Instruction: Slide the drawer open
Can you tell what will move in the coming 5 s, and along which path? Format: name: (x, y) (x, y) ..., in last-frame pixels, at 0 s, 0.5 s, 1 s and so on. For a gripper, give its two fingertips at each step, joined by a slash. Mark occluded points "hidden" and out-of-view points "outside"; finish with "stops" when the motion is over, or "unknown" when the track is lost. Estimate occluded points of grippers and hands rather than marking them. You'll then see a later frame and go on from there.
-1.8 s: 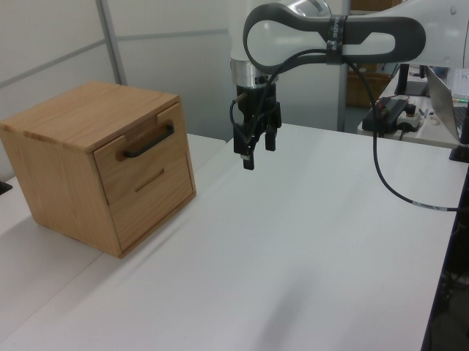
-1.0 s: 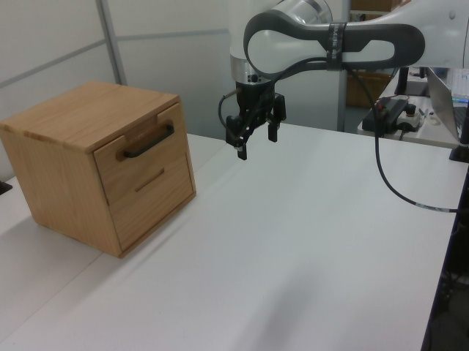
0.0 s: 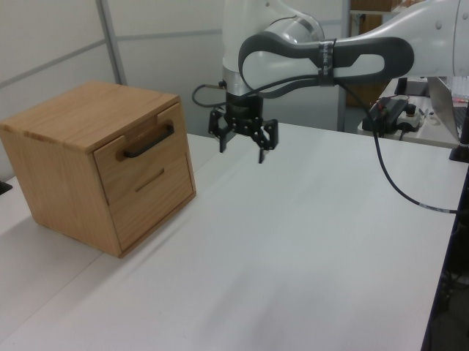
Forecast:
wooden drawer with black handle: (110, 142) (110, 142) (110, 142) (110, 142) (110, 142) (110, 142) (116, 144) (127, 147) (138, 150) (147, 153) (159, 156)
gripper: (261, 161)/(226, 151) (211, 166)/(183, 144) (180, 165)/(159, 137) (164, 155)/(150, 129) (156, 146)/(150, 136) (155, 146)/(152, 140) (163, 148)/(160, 142) (176, 151)/(172, 146) (191, 155)/(187, 150) (199, 158)/(195, 153) (215, 167)/(210, 163)

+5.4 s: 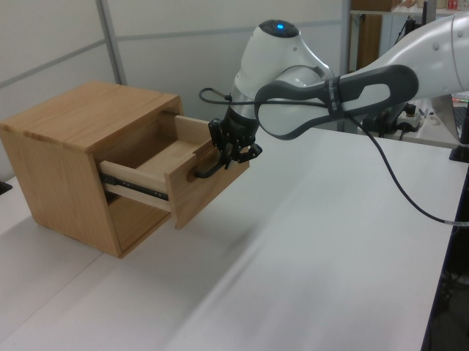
wooden drawer with black handle: (169, 159) (179, 162) stops
gripper: (227, 166)/(222, 162) (243, 165)/(237, 162) (254, 158)/(248, 155) (282, 153)/(255, 144) (294, 154)/(253, 154) (290, 150)/(254, 161) (290, 150)/(266, 169) (292, 152)/(270, 172) (296, 149)/(274, 168) (294, 149)/(275, 168) (290, 155)/(271, 174)

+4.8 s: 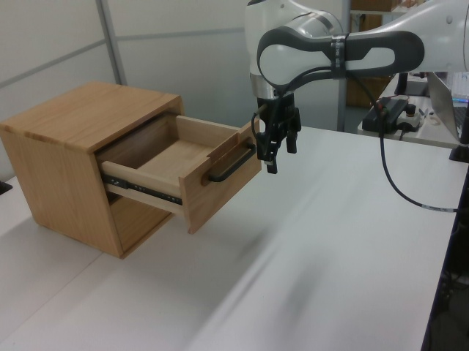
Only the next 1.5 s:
gripper: (292, 153)/(274, 172) (282, 158)/(264, 177) (279, 155)/(261, 174) (277, 151)/(259, 170)

